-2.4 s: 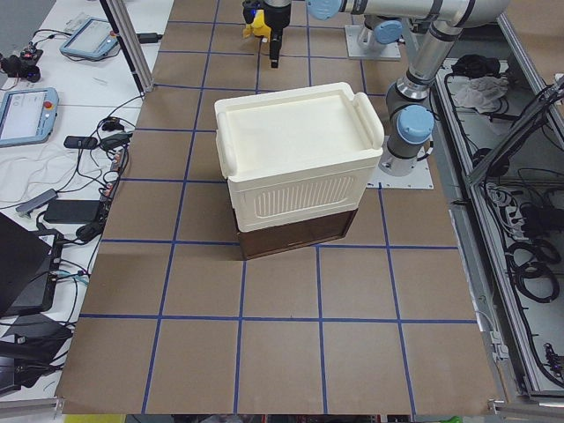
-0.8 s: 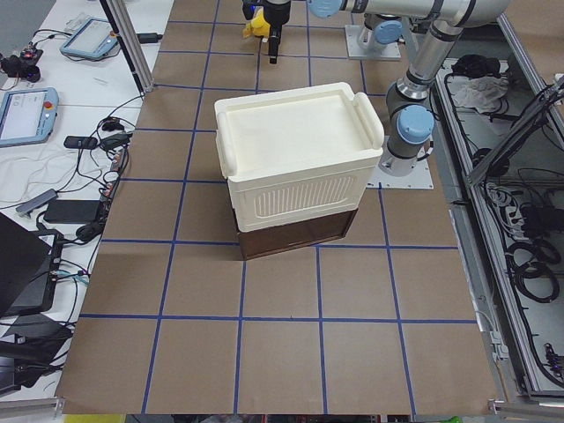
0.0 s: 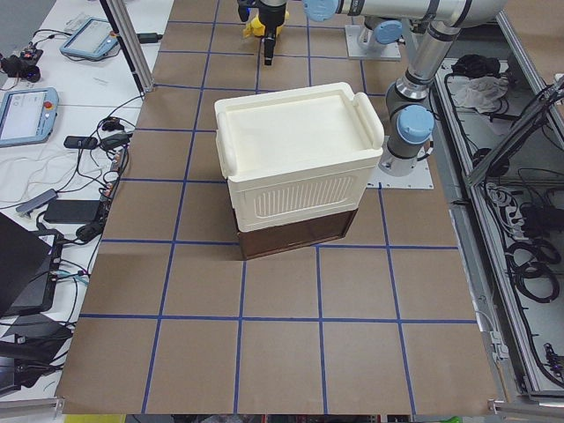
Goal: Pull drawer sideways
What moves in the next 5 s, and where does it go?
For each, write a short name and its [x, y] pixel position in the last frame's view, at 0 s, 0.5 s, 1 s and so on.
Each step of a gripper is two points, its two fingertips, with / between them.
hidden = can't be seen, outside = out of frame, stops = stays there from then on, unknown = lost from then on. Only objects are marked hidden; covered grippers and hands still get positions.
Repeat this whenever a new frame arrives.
black robot gripper: [268, 65]/[268, 62] [266, 81]/[266, 77] [264, 96]/[264, 91] [264, 108]/[264, 103] [263, 118]/[263, 113] [262, 124]/[262, 120] [261, 129]/[261, 125] [261, 134]/[261, 129] [260, 136]/[260, 132] stops

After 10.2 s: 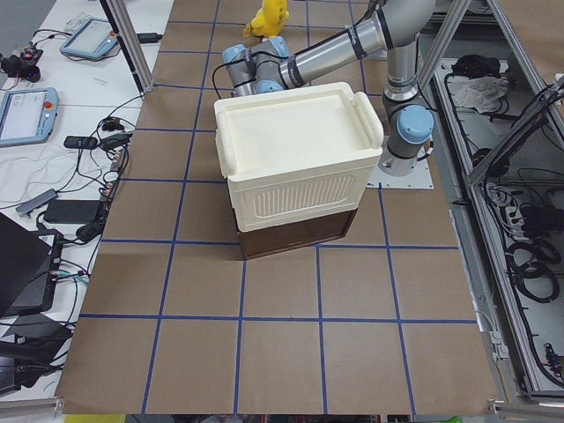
black robot gripper: [260, 135]/[260, 132] [259, 131]/[259, 129] [258, 128]/[258, 125] [258, 125]/[258, 123] [257, 123]/[257, 120] [256, 120]/[256, 117] [255, 115]/[255, 112] [254, 112]/[254, 109] [253, 109]/[253, 106] [252, 100]/[252, 96] [251, 86]/[251, 82]

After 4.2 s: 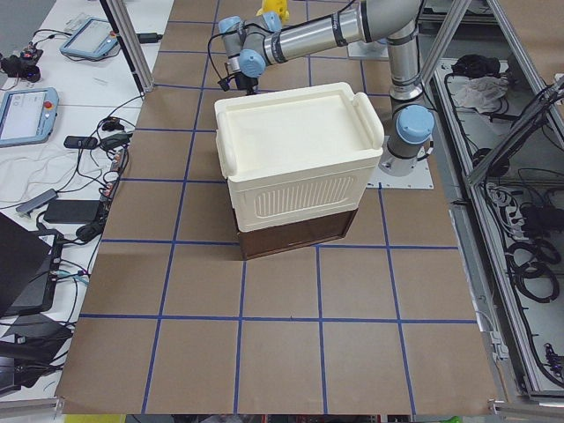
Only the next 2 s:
black robot gripper: [253, 108]/[253, 105] [252, 94]/[252, 91] [251, 80]/[250, 77] [252, 71]/[251, 68] [256, 67]/[255, 64]

